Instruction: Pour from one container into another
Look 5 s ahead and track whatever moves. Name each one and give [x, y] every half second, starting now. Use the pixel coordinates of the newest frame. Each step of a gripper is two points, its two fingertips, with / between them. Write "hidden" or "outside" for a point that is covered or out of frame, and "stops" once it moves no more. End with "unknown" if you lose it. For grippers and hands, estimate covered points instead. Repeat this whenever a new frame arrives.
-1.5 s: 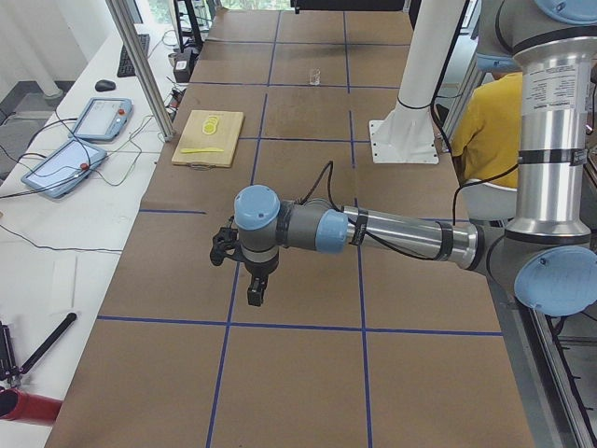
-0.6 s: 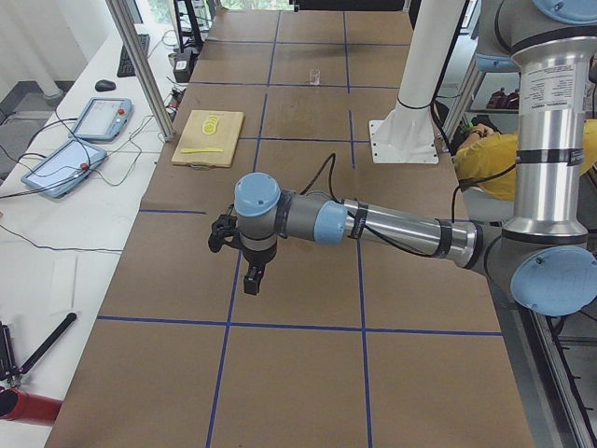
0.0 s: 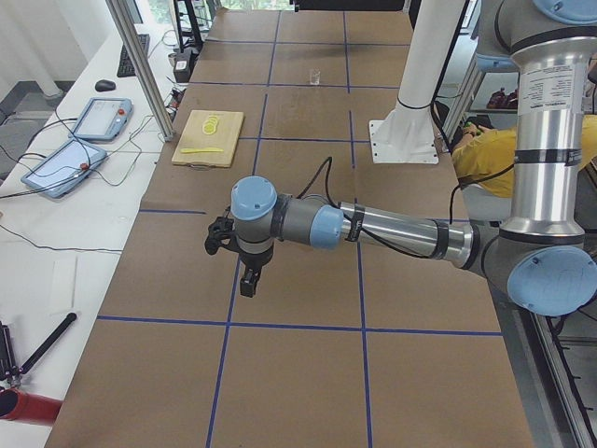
robot's left gripper: [252, 292]/[263, 262] [245, 285]/[258, 256] [236, 264]/[252, 237] [250, 215]/[261, 193] [274, 196]/[279, 176] [286, 191]/[288, 172] [293, 199]/[294, 178] [297, 207]/[298, 186] [297, 212]/[298, 192] [296, 219]/[298, 200] [297, 222]/[298, 203]

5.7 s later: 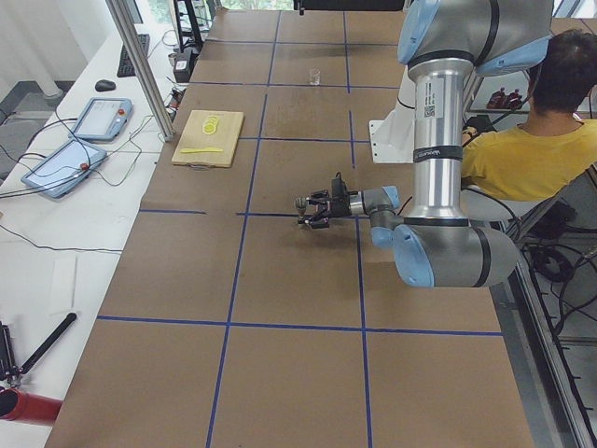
steel jigger: [301, 213] [301, 213] [301, 211] [301, 208] [300, 206] [301, 201] [301, 196] stops
robot's left gripper: [298, 221]/[299, 206] [298, 225]/[299, 211] [298, 224]/[299, 212] [298, 217]/[298, 213] [298, 209]/[298, 205] [298, 201]/[299, 196] stops
robot's right gripper: [302, 14]/[297, 9] [302, 14]/[297, 9] [302, 14]/[297, 9] [302, 14]/[297, 9] [300, 13]/[294, 8] [296, 21]/[289, 16] [300, 35]/[293, 30] [312, 53]/[306, 45] [319, 61]/[315, 52] [320, 61]/[318, 51] [319, 67]/[319, 57]

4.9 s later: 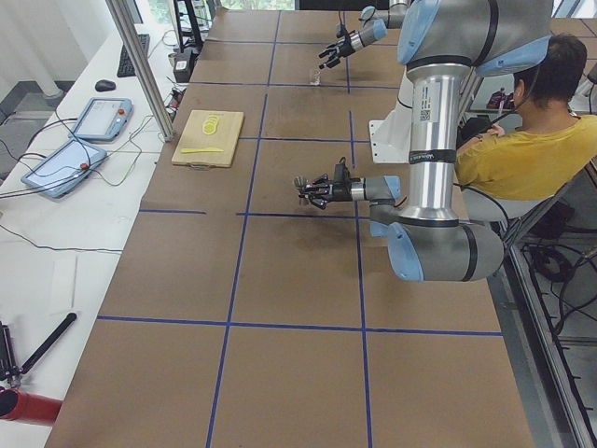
robot's right gripper: [319, 66]/[319, 56] [319, 70]/[319, 60] [319, 74]/[319, 64] [319, 76]/[319, 65] [321, 77]/[320, 66] [322, 81]/[321, 70] [322, 83]/[321, 72] [319, 82]/[319, 70] [317, 82]/[317, 71] stops

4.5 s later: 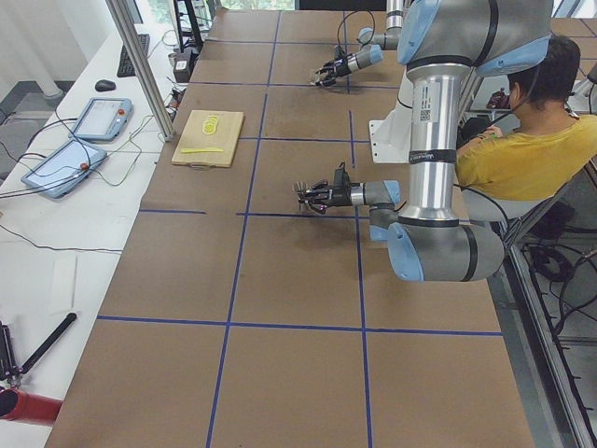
steel jigger: [301, 196] [301, 196] [301, 196] [301, 196] [301, 194] [303, 176] [305, 158] [306, 143] [305, 133] [304, 123] [303, 119]
small clear glass: [314, 77] [314, 77] [314, 77] [314, 77] [312, 77] [310, 83] [307, 88] [304, 91] [300, 87] [297, 83] [295, 81]
robot's left gripper: [299, 200]/[300, 196] [299, 201]/[300, 196] [299, 201]/[300, 196] [299, 200]/[300, 196] [299, 199]/[300, 195] [299, 192]/[300, 187] [301, 162]/[302, 158] [304, 146]/[305, 143] [307, 131]/[309, 128] [304, 127]/[306, 124] [302, 123]/[304, 120]
robot's right gripper: [316, 83]/[316, 72] [315, 82]/[315, 73] [314, 82]/[314, 73] [313, 82]/[313, 73] [310, 82]/[310, 75] [306, 83]/[304, 77] [303, 95]/[301, 88] [303, 99]/[301, 91] [298, 94]/[294, 85] [293, 90]/[290, 81] [292, 86]/[289, 76]

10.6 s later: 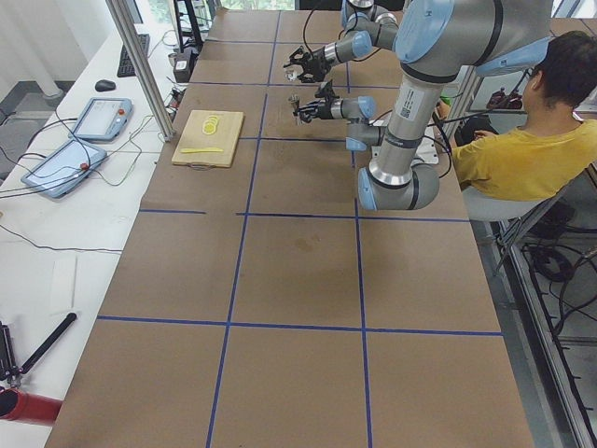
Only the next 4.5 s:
steel jigger: [296, 110] [295, 111] [294, 112] [293, 117] [292, 140] [292, 166] [292, 193] [292, 219] [294, 222] [296, 224]
small clear glass: [291, 74] [291, 73] [290, 72] [291, 70] [296, 66] stops
robot's left gripper: [294, 114]/[296, 111] [294, 114]/[296, 111] [293, 113]/[295, 111] [291, 120]/[293, 117] [290, 144]/[292, 140] [286, 193]/[288, 189] [286, 215]/[287, 211] [289, 223]/[291, 219] [292, 226]/[294, 222] [294, 227]/[295, 223]
robot's right gripper: [289, 76]/[283, 66] [288, 76]/[283, 65] [288, 79]/[283, 67] [288, 77]/[286, 67] [294, 71]/[292, 63] stops

